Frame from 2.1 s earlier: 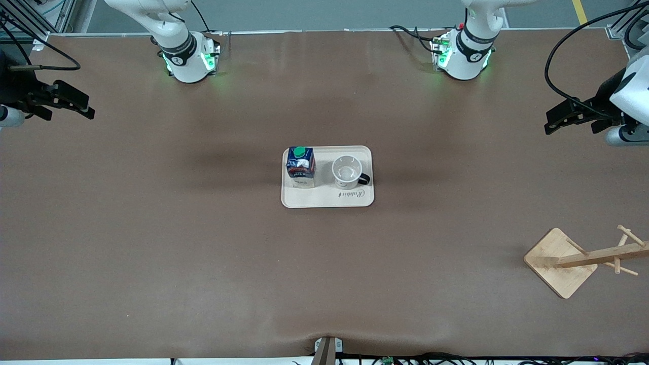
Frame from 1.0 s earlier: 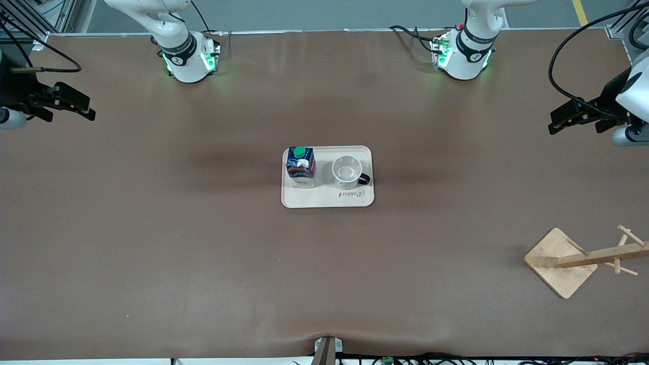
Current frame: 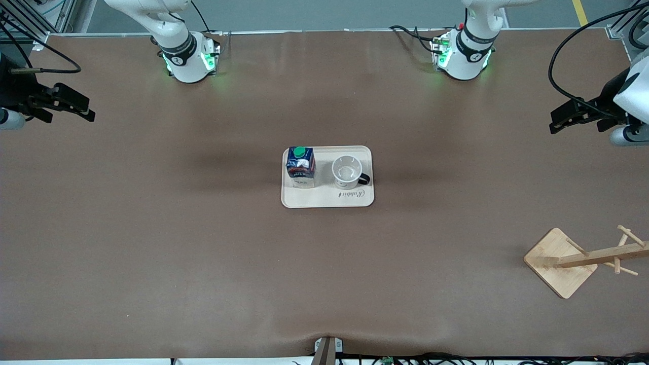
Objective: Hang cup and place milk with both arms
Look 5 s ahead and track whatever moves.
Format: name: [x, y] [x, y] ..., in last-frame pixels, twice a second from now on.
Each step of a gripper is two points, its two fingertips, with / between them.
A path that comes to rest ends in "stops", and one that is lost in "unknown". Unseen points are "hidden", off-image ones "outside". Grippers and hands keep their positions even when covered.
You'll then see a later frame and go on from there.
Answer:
white smiley mug: [348, 172] [348, 172] [348, 172] [348, 172] [348, 172] [348, 172] [348, 172] [348, 172] [348, 174] [348, 178] [359, 183]
robot's left gripper: [553, 130]/[596, 128] [551, 130]/[594, 128] [515, 132]/[555, 124] [469, 137]/[505, 125] [415, 148]/[444, 132] [372, 158]/[394, 138] [355, 163]/[373, 142] [352, 169]/[366, 151] [349, 166]/[356, 157] [354, 167]/[355, 165] [363, 171]/[364, 170]

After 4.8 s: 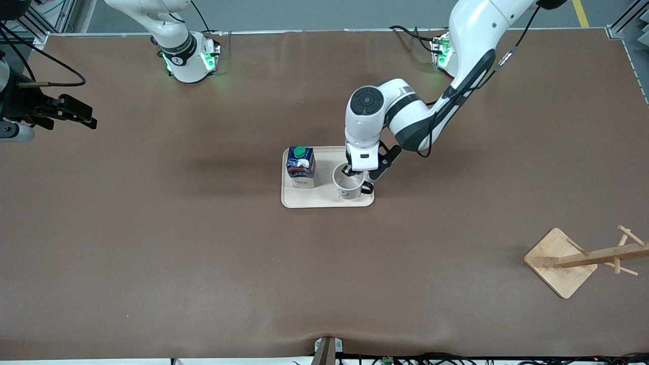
white smiley mug: [350, 181] [389, 186] [458, 186] [520, 186] [567, 191] [594, 201] [600, 205] [603, 209] [605, 218] [608, 228] [606, 240]
robot's left gripper: [357, 171]/[358, 169] [392, 175]/[394, 174] [454, 180]/[456, 179] [539, 178]/[542, 177] [591, 185]/[594, 185] [612, 199]/[616, 199] [620, 202]/[623, 202] [624, 206]/[627, 206] [624, 212]/[626, 212] [607, 214]/[631, 213] [607, 197]/[647, 196]
robot's right gripper: [55, 126]/[94, 125] [59, 126]/[99, 125] [83, 125]/[123, 123] [130, 129]/[167, 129] [193, 135]/[229, 139] [227, 144]/[260, 147] [267, 151]/[299, 154] [281, 158]/[312, 161] [285, 162]/[315, 165] [291, 164]/[310, 166] [291, 166]/[309, 168]

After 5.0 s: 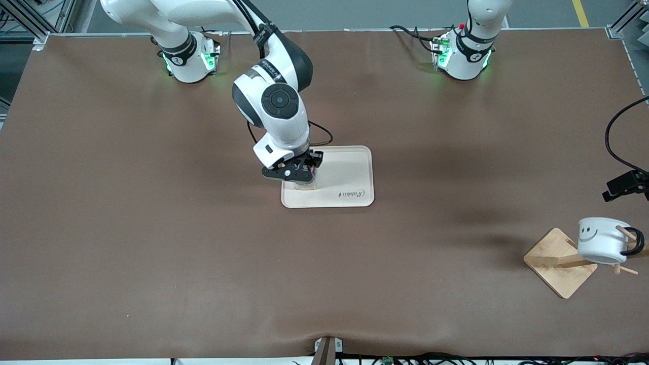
blue milk carton: [300, 167] [294, 168] [257, 170] [208, 176] [166, 181] [138, 190] [131, 193] [136, 194] stops
robot's left gripper: [607, 198]/[647, 197] [606, 173]/[648, 173] [587, 147]/[633, 146] [584, 148]/[630, 147] [565, 145]/[612, 142] [553, 129]/[600, 126] stops
robot's right gripper: [291, 166]/[309, 168] [283, 163]/[300, 165] [239, 165]/[257, 168] [188, 174]/[206, 177] [141, 179]/[159, 181] [103, 193]/[120, 194] [107, 195]/[123, 195] [112, 194]/[127, 194] [112, 193]/[127, 194] [105, 192]/[132, 193] [104, 191]/[133, 193]

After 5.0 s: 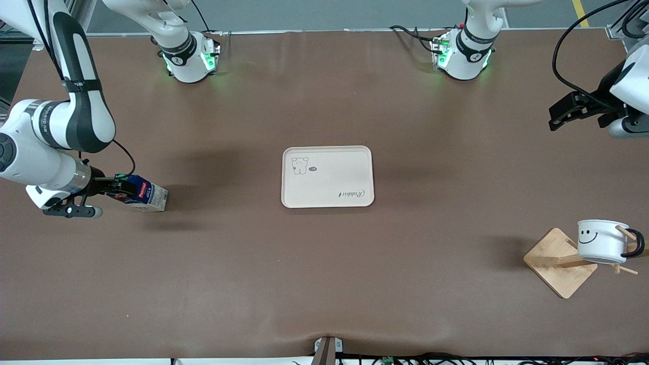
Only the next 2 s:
robot's right gripper: [104, 191]/[133, 193] [102, 194]/[133, 195] [89, 188]/[126, 185] [71, 166]/[110, 162] [42, 130]/[82, 129]

